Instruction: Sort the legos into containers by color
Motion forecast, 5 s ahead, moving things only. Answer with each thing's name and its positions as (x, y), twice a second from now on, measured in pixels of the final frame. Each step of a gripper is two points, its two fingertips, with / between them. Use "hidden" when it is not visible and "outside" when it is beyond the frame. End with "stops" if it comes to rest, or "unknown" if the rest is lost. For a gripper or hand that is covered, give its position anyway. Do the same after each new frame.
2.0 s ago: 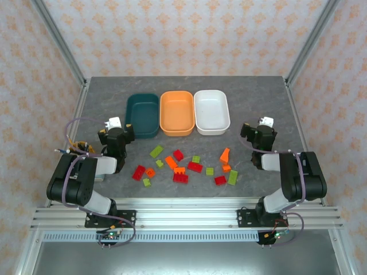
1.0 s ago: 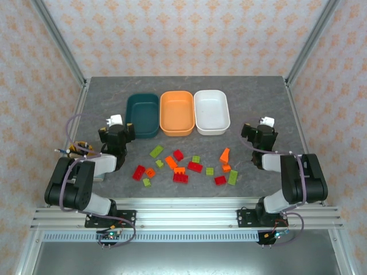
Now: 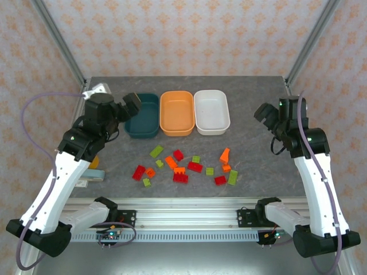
orange sloped brick: (225, 155) (225, 155) (225, 155) (223, 148) (215, 117) (212, 115) stops
robot's left gripper: (112, 109)/(133, 98) (145, 149)/(164, 145) (161, 155)/(180, 153) (162, 153)/(181, 151) (162, 119)/(182, 112) (165, 116)/(183, 109) (151, 132)/(169, 125) (142, 153)/(158, 151) (145, 152)/(156, 155) (151, 149)/(163, 153) (155, 152)/(161, 154)
robot's right gripper: (263, 112)/(281, 126) (227, 146)/(243, 152) (220, 153)/(232, 157) (223, 153)/(227, 155) (211, 109)/(215, 111) (208, 112)/(217, 115) (210, 99)/(221, 103) (201, 157)/(212, 156) (197, 157)/(209, 156) (194, 154)/(206, 153) (194, 139)/(205, 142)

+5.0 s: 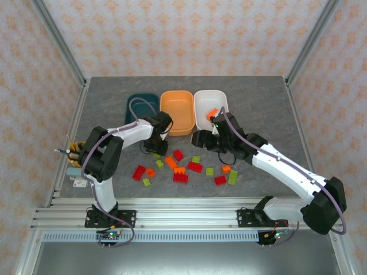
long green brick: (157, 152) (157, 147) (172, 121) stops
robot's left gripper: (155, 152)/(161, 154) (155, 146)/(160, 147) (172, 114)/(178, 114) (169, 118)/(180, 118) (143, 124)/(157, 122) (124, 173)/(141, 169) (128, 177)/(143, 173) (128, 178)/(142, 175) (131, 175)/(144, 173) (137, 173)/(145, 172) (136, 171)/(142, 170)
robot's right gripper: (194, 139)/(205, 142) (195, 133)/(206, 137) (203, 107)/(217, 118) (201, 104)/(215, 116) (190, 126)/(207, 128) (176, 147)/(193, 145) stops

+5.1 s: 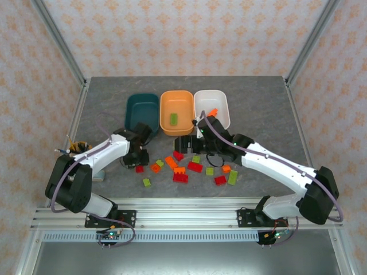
long red brick: (139, 166) (146, 118) stops
small orange brick: (226, 168) (226, 168) (226, 168) (226, 168) (226, 168) (226, 169) (225, 165) (219, 144) (209, 123) (209, 126) (209, 126)
robot's left gripper: (136, 166)/(142, 165) (142, 118)/(148, 117) (140, 121)/(148, 119) (136, 108)/(151, 104) (155, 160)/(171, 158) (153, 161)/(168, 156) (157, 161)/(172, 157) (157, 152)/(174, 148) (157, 140)/(174, 136) (158, 141)/(176, 138) (169, 159)/(186, 159)
robot's right gripper: (177, 144)/(194, 144) (192, 109)/(206, 117) (202, 102)/(214, 113) (215, 123)/(230, 130) (219, 162)/(234, 163) (221, 170)/(233, 169) (223, 170)/(230, 169) (216, 138)/(222, 138) (206, 123)/(213, 124) (211, 121)/(223, 124) (232, 169)/(247, 175)

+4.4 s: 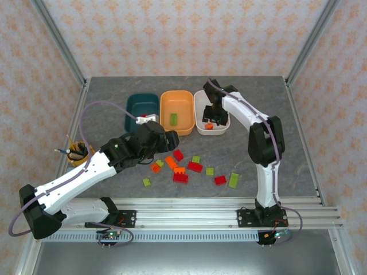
long green brick: (234, 180) (234, 180) (234, 180) (234, 180) (210, 149) (186, 117) (183, 124) (181, 124) hidden hidden (181, 124)
small red brick: (178, 155) (178, 155) (178, 155) (178, 155) (178, 155) (178, 155) (178, 155) (178, 155) (178, 155) (179, 155) (171, 143)
robot's left gripper: (157, 140)/(175, 137) (168, 157)/(185, 156) (174, 162)/(191, 162) (176, 162)/(192, 162) (168, 152)/(186, 151) (137, 133)/(153, 125) (133, 141)/(149, 132) (142, 161)/(157, 153) (168, 156)/(181, 150) (174, 156)/(182, 152) (176, 151)/(181, 148)
robot's right gripper: (208, 122)/(219, 124) (231, 160)/(245, 166) (229, 174)/(242, 181) (231, 176)/(238, 180) (228, 155)/(234, 158) (185, 113)/(190, 114) (179, 120)/(188, 121) (180, 113)/(191, 114) (204, 153)/(216, 154) stops

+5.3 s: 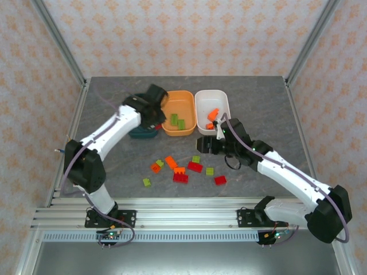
small red brick: (157, 125) (143, 128) (137, 129) (138, 129) hidden hidden (138, 129) stops
small green brick: (196, 159) (196, 159) (196, 159) (196, 159) (196, 159) (196, 159) (196, 159) (191, 146) (185, 127) (186, 122) (191, 124)
robot's left gripper: (153, 125)/(159, 122) (133, 126)/(138, 125) (132, 128)/(141, 126) (126, 107)/(142, 100) (128, 138)/(145, 131) (139, 162)/(154, 156) (138, 164)/(153, 157) (139, 162)/(153, 156) (135, 143)/(151, 136) (134, 140)/(150, 132) (132, 152)/(148, 144)
robot's right gripper: (198, 143)/(210, 143) (178, 113)/(191, 115) (180, 118)/(193, 120) (190, 122)/(204, 123) (193, 135)/(208, 135) (195, 155)/(209, 157) (192, 157)/(203, 159) (194, 155)/(200, 156) (180, 116)/(185, 116) (185, 122)/(191, 122) (174, 113)/(186, 113)

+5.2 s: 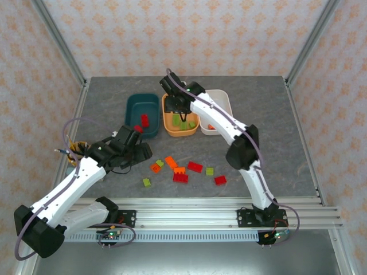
small green brick: (159, 163) (159, 163) hidden hidden hidden hidden hidden hidden (184, 116) stops
robot's left gripper: (132, 159)/(147, 152) (136, 166)/(149, 161) (152, 159)/(165, 163) (154, 161)/(165, 167) (156, 161)/(165, 166) (158, 160)/(162, 162) (170, 114)/(175, 115) (179, 112)/(185, 112) (176, 112)/(188, 112) (131, 127)/(147, 120) (105, 171)/(122, 157)
robot's right gripper: (170, 108)/(182, 108) (184, 143)/(196, 141) (191, 152)/(204, 150) (193, 154)/(206, 153) (193, 153)/(205, 153) (192, 153)/(205, 152) (198, 118)/(212, 122) (198, 106)/(211, 112) (197, 122)/(211, 124) (165, 161)/(178, 154) (151, 170)/(163, 162)

